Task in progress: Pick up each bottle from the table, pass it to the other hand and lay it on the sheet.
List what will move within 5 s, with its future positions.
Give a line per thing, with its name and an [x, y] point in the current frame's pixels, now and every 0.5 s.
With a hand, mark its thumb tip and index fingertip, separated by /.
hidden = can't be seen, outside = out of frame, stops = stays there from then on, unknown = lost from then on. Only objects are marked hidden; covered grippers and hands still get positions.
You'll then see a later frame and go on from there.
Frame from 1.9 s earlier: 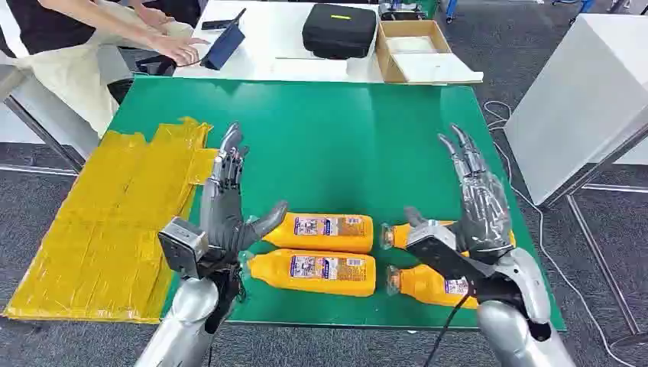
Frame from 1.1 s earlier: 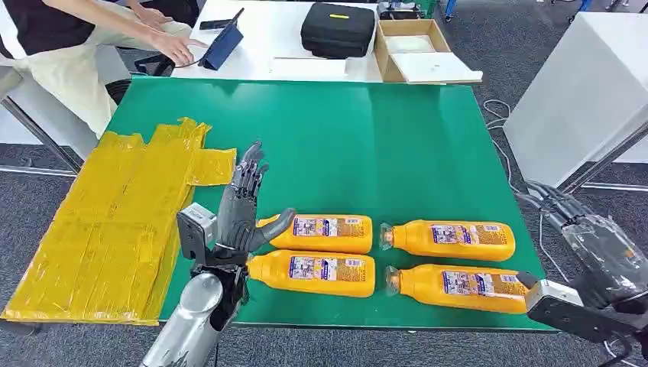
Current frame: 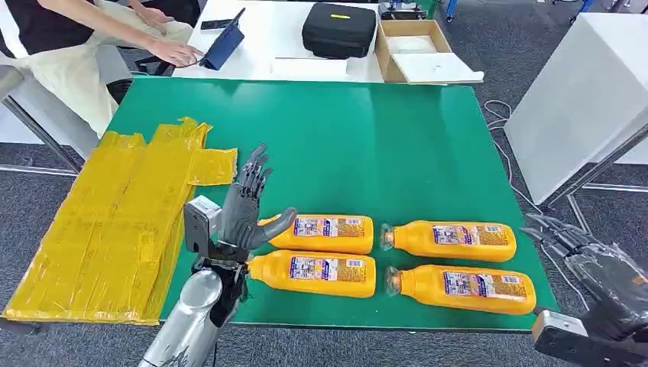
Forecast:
orange juice bottle: [463, 288] [463, 288] [463, 288] [463, 288] [463, 288] [463, 288] [457, 290] [453, 293] [451, 296] [440, 288] [425, 273]
orange juice bottle: [309, 273] [309, 273] [309, 273] [309, 273] [309, 273] [309, 273] [309, 273] [309, 273] [309, 273] [300, 271] [286, 269]
left robot hand: [295, 211]/[263, 146] [282, 203]/[247, 135] [202, 168]/[142, 101] [170, 154]/[101, 91] [163, 151]/[93, 90] [168, 148]/[98, 89] [180, 147]/[117, 87] [186, 148]/[126, 90] [191, 150]/[132, 94] [194, 154]/[137, 99] [196, 158]/[141, 104]
right robot hand: [536, 310]/[521, 229] [528, 312]/[515, 240] [546, 319]/[537, 250] [544, 311]/[536, 249] [524, 314]/[521, 264] [507, 312]/[499, 267] [489, 314]/[480, 271] [484, 318]/[475, 274] [481, 321]/[473, 277] [473, 316]/[465, 271] [461, 305]/[453, 261]
human hand on the left: [190, 50]/[202, 55] [167, 51]/[177, 63] [184, 47]/[193, 56] [190, 51]/[201, 56] [119, 66]/[119, 77] [110, 67]/[108, 80] [115, 61]/[111, 75] [118, 59]/[114, 73] [120, 59]/[116, 72] stops
human hand on the right: [173, 18]/[167, 32] [173, 18]/[166, 33] [172, 18]/[165, 32] [172, 18]/[165, 32] [173, 18]/[165, 33] [166, 30]/[160, 44] [120, 45]/[116, 60] [111, 49]/[107, 64] [113, 50]/[109, 65] [114, 50]/[111, 65] [115, 50]/[114, 64]

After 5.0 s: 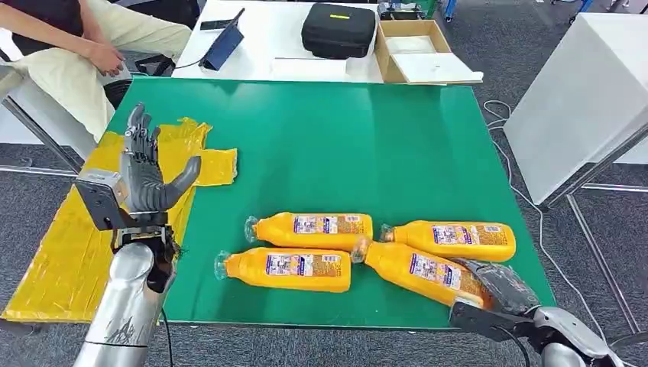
orange juice bottle: [425, 273] [430, 221] [437, 162] [417, 104] [388, 91] [359, 89] [332, 95] [305, 102] [286, 117] [279, 127] [278, 130]
left robot hand: [196, 158]/[141, 104] [202, 165]/[152, 113] [239, 169]/[200, 109] [307, 159]/[287, 82] [326, 161]/[308, 81] [332, 158]/[313, 81] [329, 150]/[306, 82] [326, 142]/[298, 83] [320, 143]/[293, 81] [315, 147]/[294, 84] [313, 148]/[297, 90]
right robot hand: [461, 305]/[453, 261] [458, 272]/[465, 213] [438, 229]/[474, 174] [402, 172]/[452, 126] [374, 160]/[423, 112] [351, 158]/[396, 108] [329, 163]/[370, 111] [307, 168]/[344, 114] [293, 179]/[325, 124] [287, 188]/[318, 132] [287, 191]/[317, 134]

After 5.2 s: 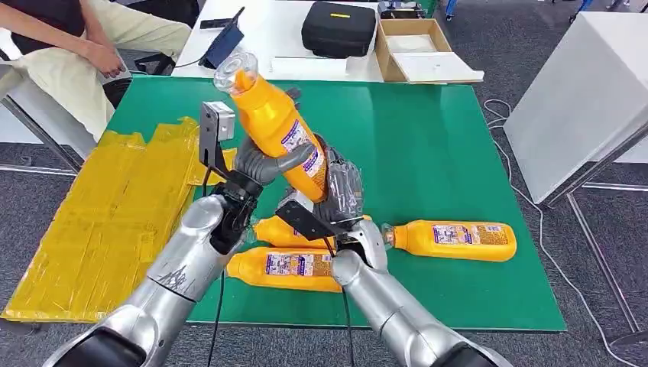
orange juice bottle: [278, 131] [259, 128] [240, 125] [217, 124] [187, 131] [158, 149] [129, 166] [126, 189] [128, 205] [127, 208] [130, 200]
left robot hand: [312, 148]/[299, 92] [294, 143]/[278, 94] [275, 138]/[258, 95] [253, 135]/[234, 99] [223, 139]/[204, 108] [181, 159]/[173, 124] [140, 178]/[142, 139] [139, 202]/[142, 164] [144, 218]/[147, 182] [149, 218]/[147, 181] [165, 207]/[153, 163]
right robot hand: [287, 192]/[317, 135] [295, 196]/[328, 136] [303, 199]/[340, 136] [324, 200]/[369, 133] [367, 197]/[428, 128] [424, 195]/[501, 137] [482, 194]/[574, 145] [487, 204]/[575, 155] [485, 207]/[569, 156] [483, 199]/[557, 145] [483, 181]/[536, 121]

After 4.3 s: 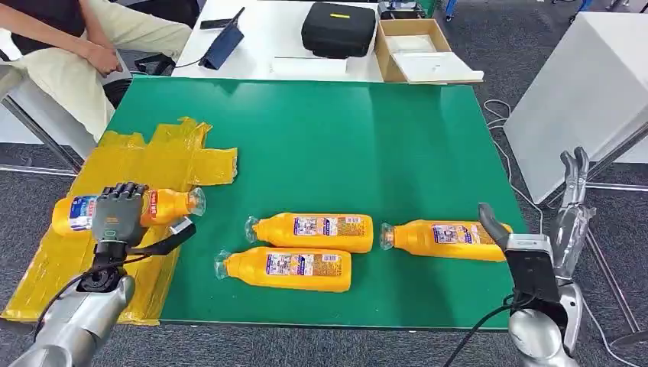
orange juice bottle: [127, 211] [129, 203] [131, 195] [134, 188] [135, 185] [136, 182] stops
left robot hand: [142, 223]/[145, 188] [159, 212]/[151, 170] [176, 200]/[157, 153] [192, 189]/[163, 136] [188, 178]/[151, 132] [183, 168]/[138, 128] [178, 158]/[126, 124] [185, 158]/[136, 124] stops
right robot hand: [483, 206]/[566, 154] [483, 188]/[544, 130] [484, 170]/[523, 106] [484, 152]/[501, 82] [478, 184]/[495, 119] [472, 215]/[489, 156] [466, 246]/[483, 194] [483, 231]/[507, 188] [480, 218]/[504, 179] [473, 216]/[490, 181] [472, 231]/[483, 194]

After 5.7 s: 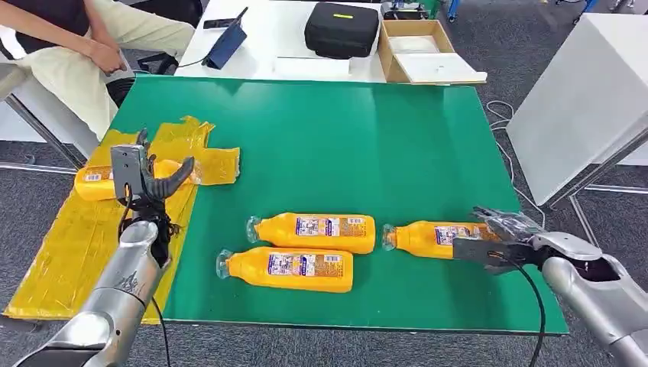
orange juice bottle: [451, 240] [451, 241] [448, 241] [441, 236] [430, 223] [416, 192] [404, 160] [373, 134] [322, 129] [296, 127] [289, 132]
left robot hand: [191, 159]/[145, 130] [192, 161]/[146, 133] [193, 162]/[147, 133] [194, 164]/[150, 136] [194, 171]/[151, 144] [196, 189]/[154, 162] [217, 194]/[177, 164] [256, 179]/[220, 139] [287, 161]/[252, 111] [301, 149]/[262, 97] [299, 148]/[265, 93]
right robot hand: [470, 251]/[473, 212] [461, 255]/[459, 218] [456, 256]/[456, 218] [443, 252]/[444, 216] [431, 242]/[442, 209] [416, 214]/[438, 183] [404, 189]/[429, 156] [374, 172]/[400, 134] [326, 171]/[349, 127] [302, 170]/[325, 125] [293, 173]/[318, 128]

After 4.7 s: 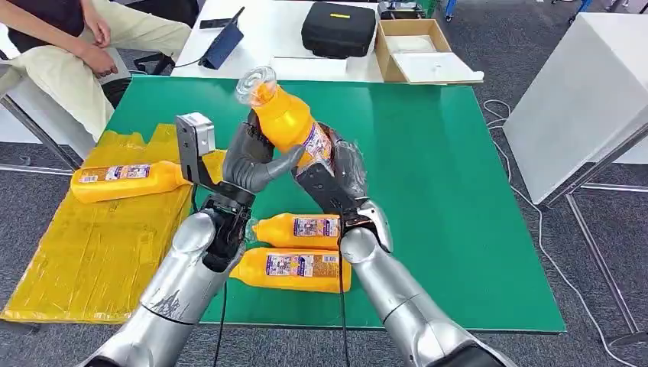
orange juice bottle: [294, 129] [285, 134] [273, 139] [257, 143] [235, 145] [217, 146] [178, 140] [142, 147] [132, 174] [139, 204] [143, 224]
left robot hand: [302, 148]/[262, 96] [297, 147]/[266, 90] [293, 148]/[267, 90] [286, 150]/[260, 95] [264, 147]/[241, 100] [246, 144]/[222, 114] [211, 131]/[169, 105] [180, 135]/[133, 114] [164, 175]/[144, 149] [162, 219]/[169, 178] [171, 238]/[177, 200]
right robot hand: [299, 171]/[323, 126] [290, 175]/[314, 130] [279, 178]/[302, 134] [267, 181]/[286, 135] [250, 185]/[265, 136] [237, 186]/[249, 134] [251, 191]/[262, 124] [292, 185]/[317, 110] [373, 176]/[430, 111] [431, 190]/[501, 136] [435, 204]/[504, 150]

